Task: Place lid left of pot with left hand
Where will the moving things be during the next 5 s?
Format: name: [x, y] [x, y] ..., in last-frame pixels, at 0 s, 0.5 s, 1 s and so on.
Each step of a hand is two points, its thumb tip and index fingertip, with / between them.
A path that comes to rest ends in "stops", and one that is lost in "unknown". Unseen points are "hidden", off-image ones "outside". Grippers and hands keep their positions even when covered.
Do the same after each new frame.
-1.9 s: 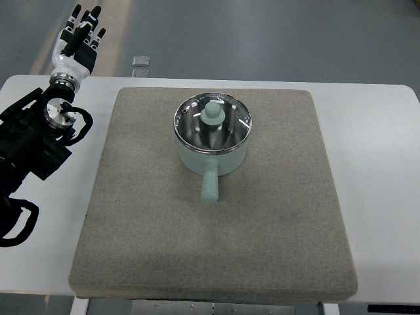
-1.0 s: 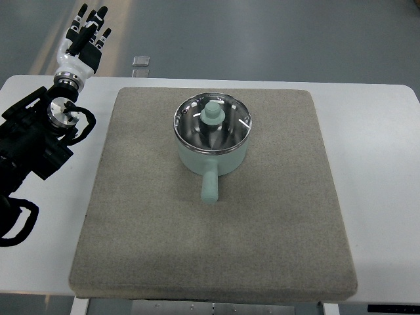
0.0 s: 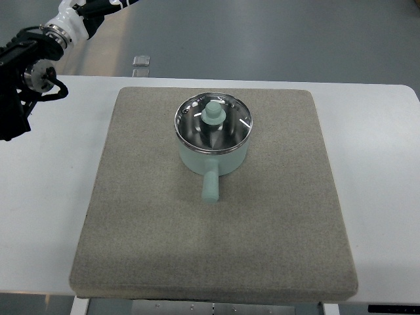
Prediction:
black and white robot hand: [139, 0]/[121, 0] [175, 49]/[185, 2] [164, 63]/[203, 12] [171, 92]/[217, 50] [187, 114]/[239, 84] [189, 114]/[244, 90] [189, 114]/[245, 93] [189, 116]/[243, 94] [191, 122]/[245, 101] [192, 121]/[246, 98] [196, 114]/[250, 91]

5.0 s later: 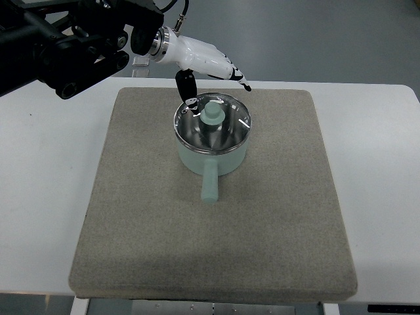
glass lid with mint green knob: [213, 122] [213, 122] [213, 122] [213, 122] [213, 122] [217, 120] [216, 119] [215, 121] [213, 115] [204, 104] [167, 94]
black and white robot hand: [196, 114]/[250, 91] [198, 120]/[251, 97] [199, 120]/[252, 96] [199, 119]/[253, 95] [199, 122]/[251, 100] [206, 117]/[230, 109] [209, 113]/[230, 108] [207, 115]/[225, 112] [207, 110]/[224, 106] [197, 98]/[214, 93] [160, 87]/[177, 81]

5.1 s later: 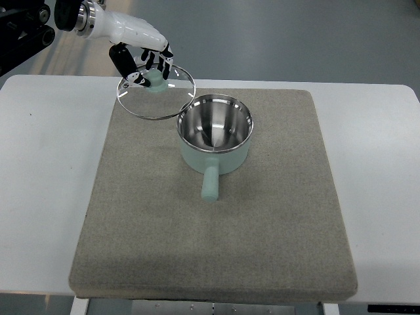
glass lid with mint green knob: [156, 91] [130, 114] [134, 122] [136, 127] [138, 130] [140, 133] stops
black and white robot hand: [149, 85]/[165, 78] [123, 108]/[139, 102] [127, 117]/[142, 110] [129, 122]/[144, 115] [130, 126]/[145, 119] [130, 129]/[149, 119] [128, 129]/[159, 108] [135, 96]/[165, 49] [119, 44]/[95, 3] [113, 22]/[83, 2] [110, 9]/[78, 0]

